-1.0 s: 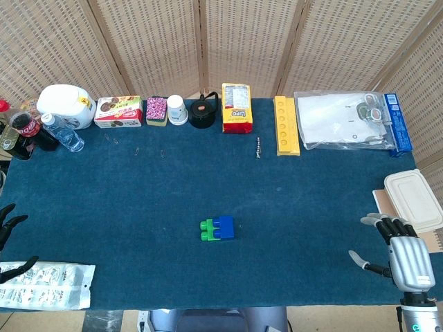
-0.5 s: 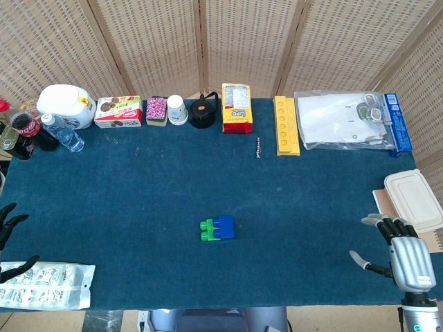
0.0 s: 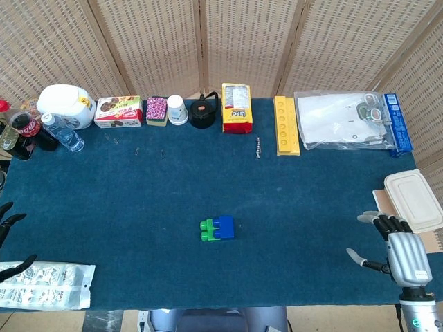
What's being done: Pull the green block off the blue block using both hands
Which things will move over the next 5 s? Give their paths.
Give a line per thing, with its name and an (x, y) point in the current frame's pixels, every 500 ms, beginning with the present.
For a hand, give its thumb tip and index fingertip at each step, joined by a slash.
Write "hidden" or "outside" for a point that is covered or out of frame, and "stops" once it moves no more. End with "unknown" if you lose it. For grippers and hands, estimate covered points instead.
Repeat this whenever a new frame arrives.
blue block: (224, 228) (224, 228) (224, 228) (224, 228) (224, 228) (224, 228) (224, 228) (220, 226) (226, 224) (230, 229) (231, 233)
left robot hand: (36, 256)/(26, 214) (41, 251)/(32, 211) (39, 246)/(30, 206) (37, 245)/(27, 204) (33, 245)/(23, 204) (31, 247)/(21, 205) (30, 246)/(20, 205) (31, 247)/(22, 206) (47, 247)/(42, 205) (94, 239)/(102, 208) (164, 232)/(178, 211)
right robot hand: (347, 249)/(357, 218) (310, 240)/(312, 207) (267, 241)/(260, 200) (239, 243)/(230, 202) (226, 247)/(215, 208) (227, 244)/(218, 209) (227, 243)/(223, 214) (222, 240)/(222, 212) (225, 236)/(228, 208) (230, 240)/(234, 211) (231, 245)/(233, 214)

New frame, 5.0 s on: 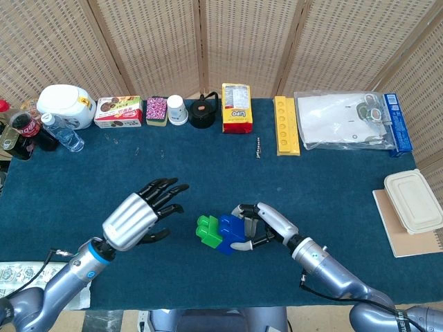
green block: (209, 231) (210, 228) (208, 231) (206, 229) (176, 223) (139, 221) (129, 222) (141, 220) (163, 215) (184, 213) (196, 214)
blue block: (231, 234) (233, 230) (231, 232) (232, 230) (235, 223) (248, 215) (257, 209) (262, 209) stops
left robot hand: (169, 232)/(183, 212) (199, 232)/(210, 214) (200, 237)/(209, 221) (197, 234)/(205, 219) (167, 230)/(174, 214) (131, 227)/(137, 212) (122, 229)/(127, 213) (134, 226)/(139, 211) (155, 218)/(161, 206) (172, 213)/(180, 196) (152, 210)/(170, 168)
right robot hand: (231, 246)/(233, 214) (233, 241)/(235, 211) (232, 241)/(233, 212) (233, 240)/(234, 211) (239, 232)/(241, 205) (248, 227)/(251, 200) (258, 222)/(260, 194) (266, 221)/(263, 182) (279, 217)/(276, 173) (285, 216)/(284, 170) (296, 211)/(298, 167)

